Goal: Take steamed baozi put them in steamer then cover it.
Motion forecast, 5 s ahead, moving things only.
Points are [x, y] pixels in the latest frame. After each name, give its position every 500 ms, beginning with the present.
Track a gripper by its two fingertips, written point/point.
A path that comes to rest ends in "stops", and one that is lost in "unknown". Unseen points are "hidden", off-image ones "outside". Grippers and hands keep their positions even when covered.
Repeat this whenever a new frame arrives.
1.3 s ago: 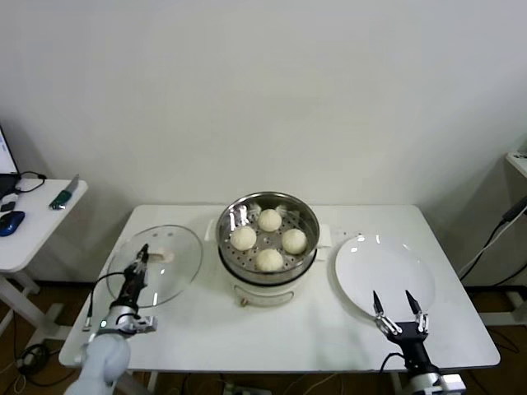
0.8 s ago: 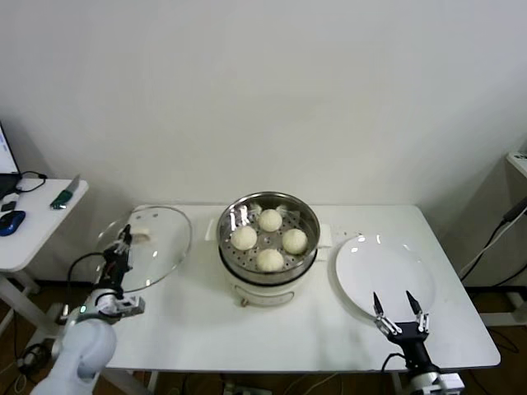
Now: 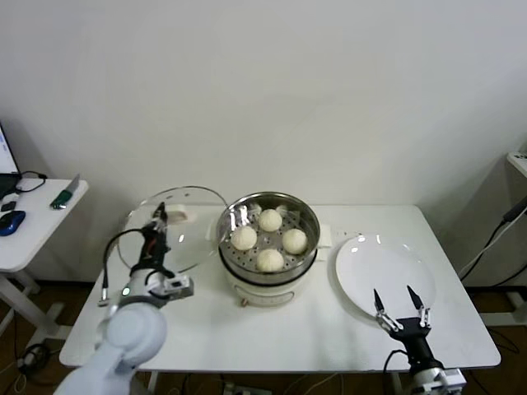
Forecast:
glass lid with white handle: [175, 230] [215, 225] [254, 225] [268, 225] [269, 229] stops
robot's left gripper: [158, 202]/[159, 204] [204, 197]/[204, 199] [246, 195]/[247, 197] [265, 195]/[265, 197] [263, 200]/[263, 202] [261, 204]/[261, 206] [260, 206]/[260, 208] [259, 207]/[260, 211] [262, 199]/[265, 217] [250, 196]/[261, 219] [200, 199]/[226, 220]

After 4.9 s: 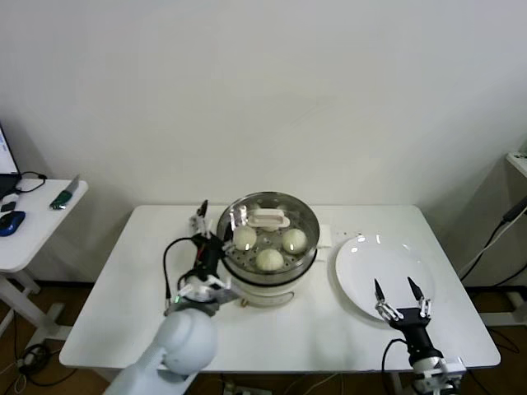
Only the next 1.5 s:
robot's left gripper: [209, 200]/[231, 222] [154, 215]/[190, 226] [134, 262]/[170, 264] [137, 280]/[173, 280]

